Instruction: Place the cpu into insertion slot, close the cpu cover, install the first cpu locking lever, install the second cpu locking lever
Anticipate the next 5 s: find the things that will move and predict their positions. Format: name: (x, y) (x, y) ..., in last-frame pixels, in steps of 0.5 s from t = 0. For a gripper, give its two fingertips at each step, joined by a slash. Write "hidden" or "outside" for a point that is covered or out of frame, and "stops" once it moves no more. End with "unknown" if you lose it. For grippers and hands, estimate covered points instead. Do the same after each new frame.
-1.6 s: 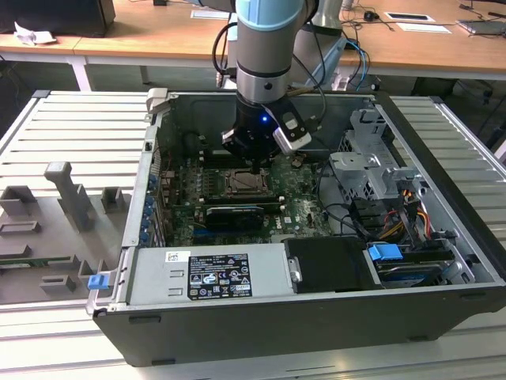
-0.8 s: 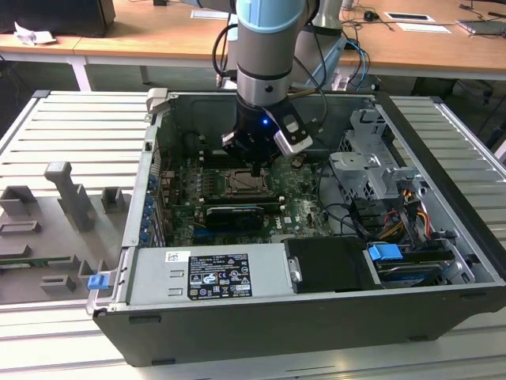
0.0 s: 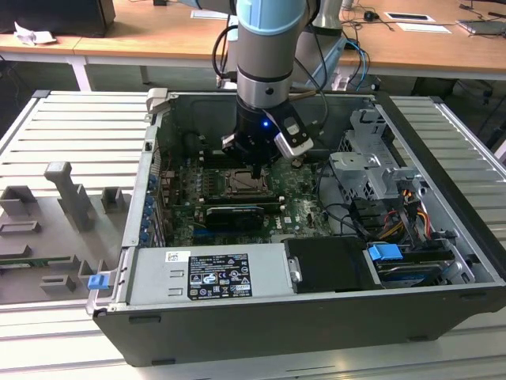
gripper: (256, 179)/(256, 179) (256, 179)/(256, 179) (256, 178)/(256, 178) (255, 180)/(255, 180) (255, 183)/(254, 183) (255, 189)/(254, 189) (241, 190)/(241, 190) (236, 194)/(236, 194) (233, 196)/(233, 196) (230, 195)/(229, 195) (225, 195)/(225, 195)

